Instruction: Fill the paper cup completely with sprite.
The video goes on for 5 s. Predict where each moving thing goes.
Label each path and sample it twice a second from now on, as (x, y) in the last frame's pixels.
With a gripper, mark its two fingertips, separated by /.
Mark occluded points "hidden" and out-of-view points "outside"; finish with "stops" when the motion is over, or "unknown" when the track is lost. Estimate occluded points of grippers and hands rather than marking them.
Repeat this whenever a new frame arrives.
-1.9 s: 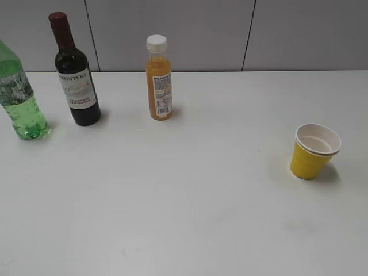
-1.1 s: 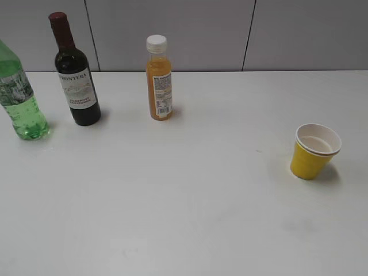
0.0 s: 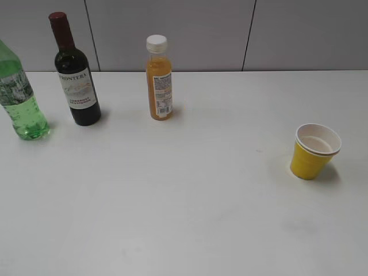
robot's right gripper: outside outside outside (360, 132)/outside (340, 129)/outside (328, 148)/(365, 145) (310, 187)/(347, 183) (302, 178)/(338, 176) (297, 169)/(332, 169) (298, 163)/(332, 164) (291, 164)/(324, 165)

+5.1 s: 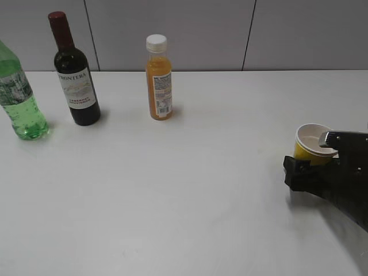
yellow paper cup: (314, 152) (314, 151) (314, 150) (314, 148) (276, 144) (236, 139) (196, 134) (171, 145) (155, 154) (150, 158) (149, 159)
robot's right gripper: (290, 162)/(322, 163) (287, 150)/(318, 151) (288, 156)/(319, 158) (291, 156)/(316, 157) (286, 155)/(309, 155) (235, 147)/(253, 137) (176, 156)/(186, 135) (148, 170)/(155, 148) (138, 175)/(145, 154) (135, 184)/(142, 163) (134, 189)/(144, 159)

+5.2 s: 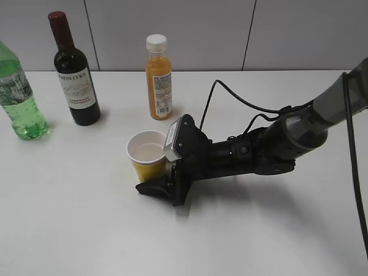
robot's right gripper: (136, 189)/(146, 158) (165, 187)/(176, 159) (191, 150)/(205, 123) (241, 109)/(265, 89) (299, 53)/(331, 44) (326, 76)/(359, 76) (361, 117)/outside outside outside outside outside

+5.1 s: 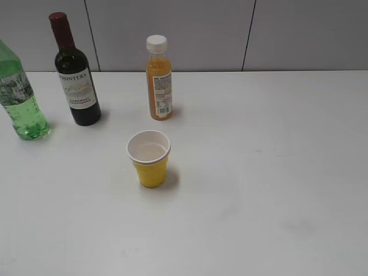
green Sprite bottle: (16, 90) (16, 90) (16, 90) (16, 90) (16, 90) (16, 90) (16, 90) (16, 90) (17, 88) (19, 84) (21, 82)
robot's left gripper: outside outside outside outside outside outside outside outside/(6, 84) outside/(15, 78) outside/(28, 77) (6, 83)/(37, 80)

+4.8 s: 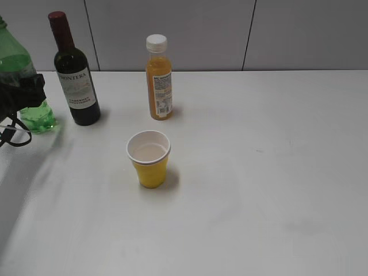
green Sprite bottle: (21, 82) (21, 81) (21, 80) (22, 78) (20, 80) (10, 84) (1, 82) (6, 78) (23, 81) (36, 91) (50, 102)
robot's left gripper: (2, 81)/(33, 78) (9, 79)/(40, 76) (9, 78)/(38, 75) (11, 75)/(40, 72) (14, 75)/(37, 72) (2, 82)/(26, 80) outside/(2, 72) outside/(24, 79) (6, 67)/(37, 85) (19, 70)/(46, 92) (30, 85)/(52, 108)

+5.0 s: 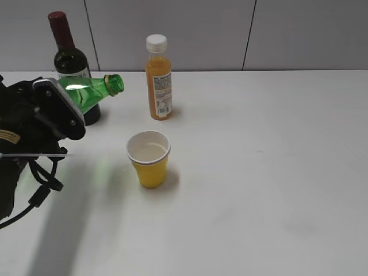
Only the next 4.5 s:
green Sprite bottle: (51, 103) (54, 106) (55, 110) (56, 114) (56, 115) (56, 116) (56, 116) (56, 116) (55, 116) (57, 114)
robot's left gripper: (31, 85)/(52, 109) (34, 86)/(53, 110) (34, 94)/(52, 119) (39, 95)/(53, 120) (40, 94)/(53, 120) (39, 95)/(51, 120) (38, 95)/(49, 121) (38, 94)/(48, 120) (38, 94)/(48, 120) (39, 92)/(53, 118)

